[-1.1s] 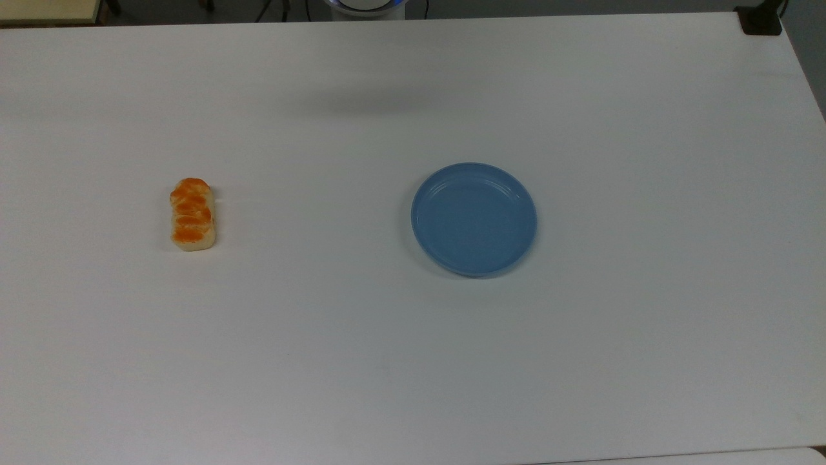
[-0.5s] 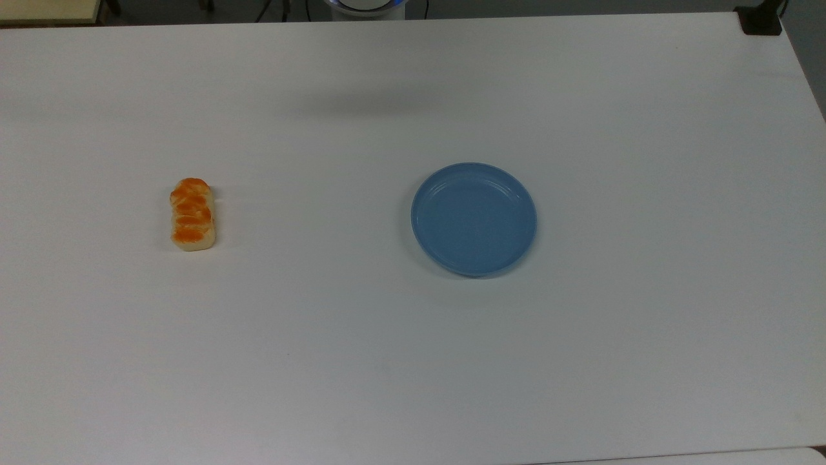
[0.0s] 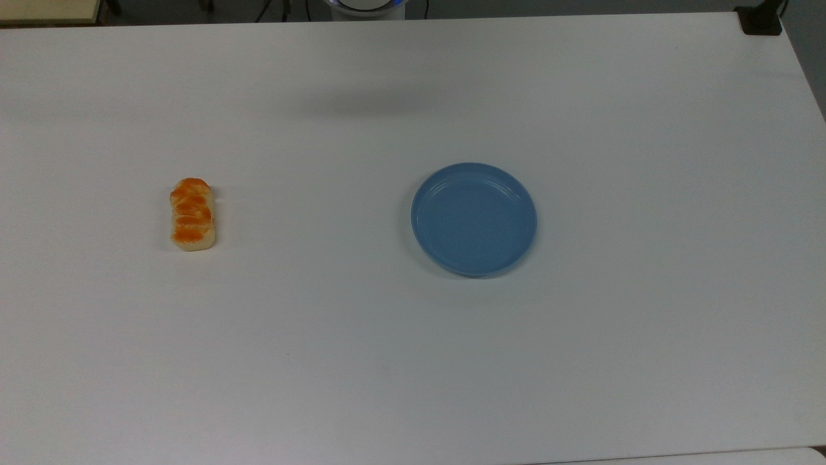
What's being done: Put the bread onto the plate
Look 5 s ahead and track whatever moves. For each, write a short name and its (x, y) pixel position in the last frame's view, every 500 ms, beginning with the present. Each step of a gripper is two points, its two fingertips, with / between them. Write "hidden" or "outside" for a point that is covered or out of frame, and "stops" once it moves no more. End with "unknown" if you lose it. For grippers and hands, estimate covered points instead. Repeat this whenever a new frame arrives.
toasted bread roll: (192, 214) (192, 214) (192, 214) (192, 214) (192, 214) (192, 214) (192, 214) (191, 214) (206, 200) (276, 166) (391, 162)
gripper: (208, 7)/(283, 10) (211, 8)/(286, 10) (208, 7)/(283, 9) (214, 10)/(289, 9) (211, 10)/(286, 8) (159, 61)/(231, 58) (143, 170)/(206, 167) (160, 213)/(217, 210) (182, 220)/(209, 220) (274, 158)/(292, 159) (413, 148)/(431, 151)

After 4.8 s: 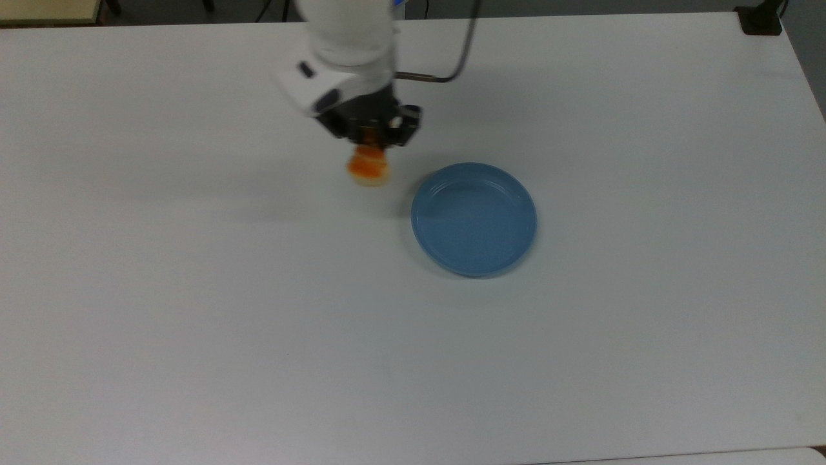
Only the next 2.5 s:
toasted bread roll: (370, 149) (421, 181) (459, 208) (470, 219) stops
gripper: (366, 150)/(385, 152) (442, 161)/(460, 165) (448, 213)/(464, 218) (455, 217)/(486, 228) (389, 153)/(446, 180) (263, 25)/(333, 47)

